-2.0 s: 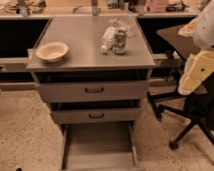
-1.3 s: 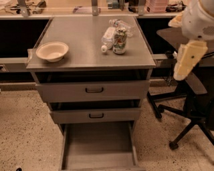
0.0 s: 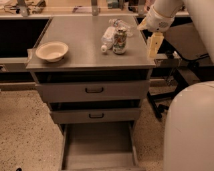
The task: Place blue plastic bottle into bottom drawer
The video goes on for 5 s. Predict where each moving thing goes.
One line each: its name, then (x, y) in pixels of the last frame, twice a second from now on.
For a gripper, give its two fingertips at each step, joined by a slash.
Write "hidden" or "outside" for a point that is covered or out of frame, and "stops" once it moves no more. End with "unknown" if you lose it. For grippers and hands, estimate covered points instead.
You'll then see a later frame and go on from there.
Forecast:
robot gripper with yellow fingers: (150, 59)/(138, 28) (148, 59)/(134, 27) (145, 58)/(131, 26) (138, 56)/(123, 22) (130, 55)/(112, 20) (124, 57)/(101, 24) (120, 57)/(94, 28) (120, 56)/(95, 27) (120, 55)/(95, 27) (118, 55)/(94, 28) (113, 57)/(89, 31)

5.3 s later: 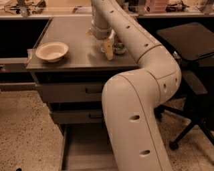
robot gripper with yellow fingers: (110, 59)/(86, 34) (107, 58)/(84, 33) (103, 57)/(80, 32) (99, 57)/(76, 31) (97, 56)/(75, 29) (101, 51)/(78, 24) (105, 50)/(80, 22) (109, 50)/(83, 23) (112, 50)/(84, 24) (113, 51)/(84, 26) (106, 51)/(87, 34)

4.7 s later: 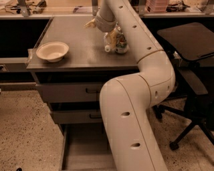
clear plastic bottle with blue-white label: (109, 38) (108, 39) (106, 40) (105, 39) (103, 39) (101, 43) (100, 48) stops
robot gripper with yellow fingers: (113, 51)/(84, 27) (103, 51)/(89, 38) (97, 49)/(89, 41) (92, 46)/(85, 39) (87, 44)/(82, 38) (84, 50)/(79, 44) (81, 56)/(75, 50) (82, 57)/(74, 48) (85, 61)/(70, 42) (94, 62)/(67, 34) (99, 60)/(72, 32)

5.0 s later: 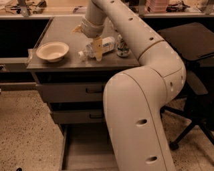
clear plastic bottle with blue-white label: (98, 48) (98, 48) (98, 47) (97, 46) (95, 44) (84, 35) (75, 21) (75, 27) (71, 36) (71, 51) (71, 67)
robot gripper with yellow fingers: (99, 60)/(72, 32) (102, 58)/(81, 35) (99, 56)/(86, 42) (97, 55)/(87, 45) (95, 54)/(84, 42) (83, 46)/(72, 30) (71, 33)/(62, 9) (71, 38)/(63, 14) (64, 46)/(64, 19) (63, 59)/(65, 36) (61, 72)/(67, 52)

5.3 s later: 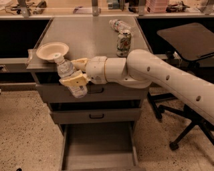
clear plastic bottle with blue-white label: (71, 77) (88, 103) (95, 113) (98, 114) (100, 122) (103, 133) (105, 139) (103, 139) stops
robot gripper with yellow fingers: (61, 81)/(68, 63) (79, 107)/(85, 91) (87, 117)/(92, 101) (90, 118)/(94, 102) (93, 126)/(96, 111) (97, 137)/(99, 124) (99, 143)/(100, 130) (97, 144)/(98, 131) (96, 145)/(98, 133) (96, 145)/(99, 133) (97, 143)/(99, 132)

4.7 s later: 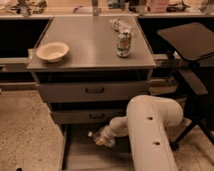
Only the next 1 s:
clear plastic bottle with blue-white label: (103, 140) (102, 141) (101, 146)
robot gripper with yellow fingers: (96, 144)/(99, 132) (97, 145)/(100, 130) (97, 151)/(102, 125)

